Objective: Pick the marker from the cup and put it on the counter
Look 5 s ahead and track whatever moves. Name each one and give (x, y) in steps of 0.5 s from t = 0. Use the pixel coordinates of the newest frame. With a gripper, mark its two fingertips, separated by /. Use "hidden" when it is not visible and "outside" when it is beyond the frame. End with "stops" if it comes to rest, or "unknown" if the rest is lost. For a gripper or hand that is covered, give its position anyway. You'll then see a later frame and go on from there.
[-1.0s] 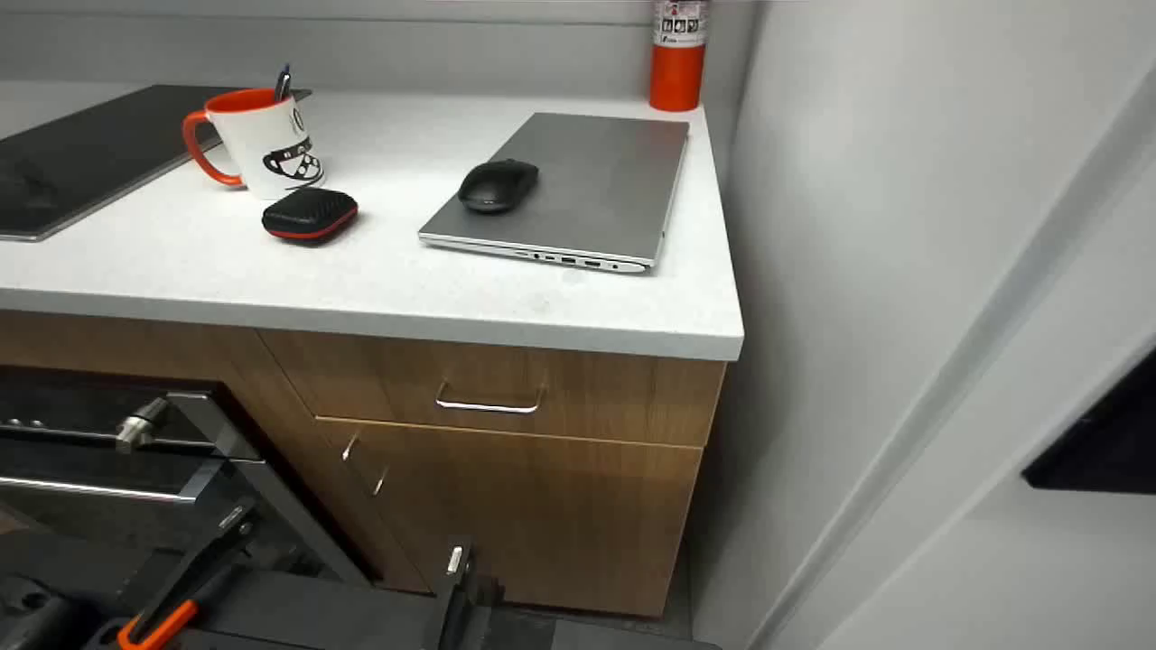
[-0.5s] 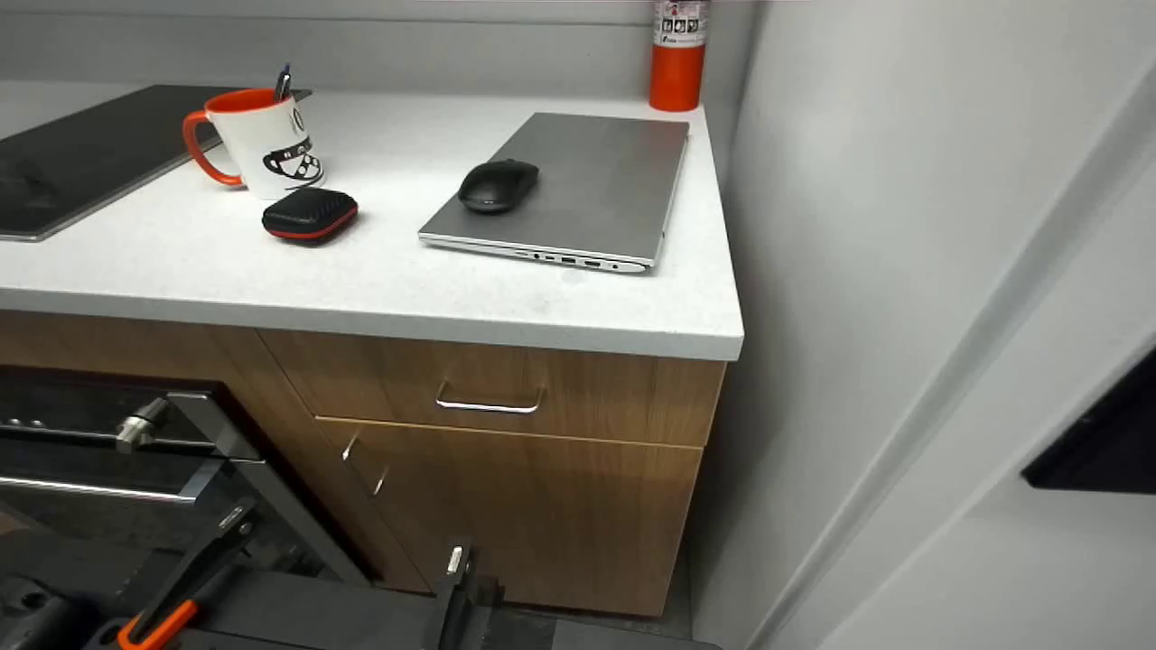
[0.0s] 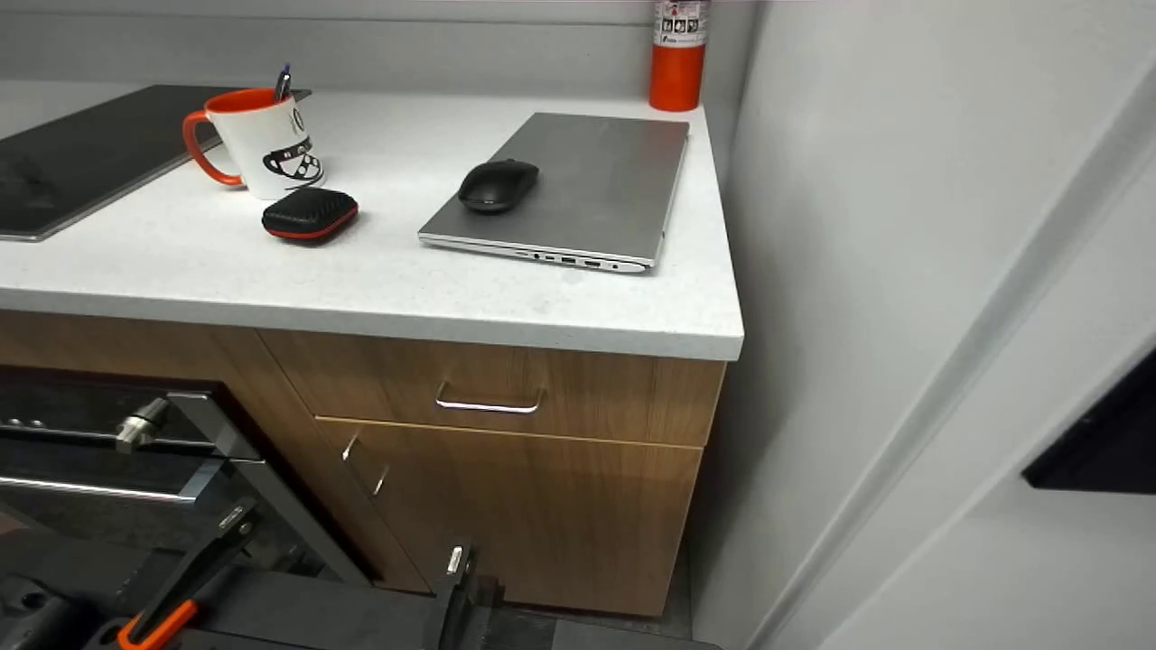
black robot gripper: outside outside outside outside (116, 0)/(211, 4) (159, 23)/(256, 44) (187, 39)/(280, 65) (207, 51)/(293, 76) (228, 64)/(305, 87) (257, 74)/(299, 87) (276, 79)/(291, 85)

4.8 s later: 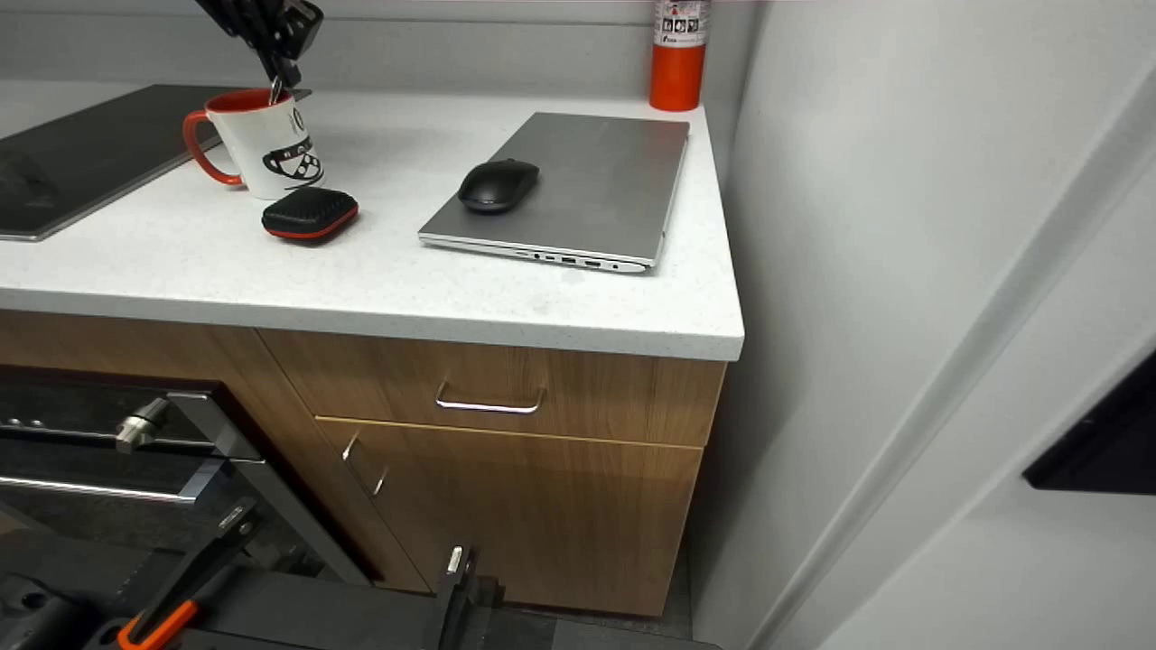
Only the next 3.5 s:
black marker pen: (267, 123) (251, 75) (234, 28) (271, 19) (323, 81) (354, 125) (361, 170) (356, 168)
black robot gripper: (276, 79)/(291, 85) outside outside outside (352, 63)/(367, 69) (367, 84)/(381, 91) (381, 110)/(412, 130) (376, 90)/(430, 128)

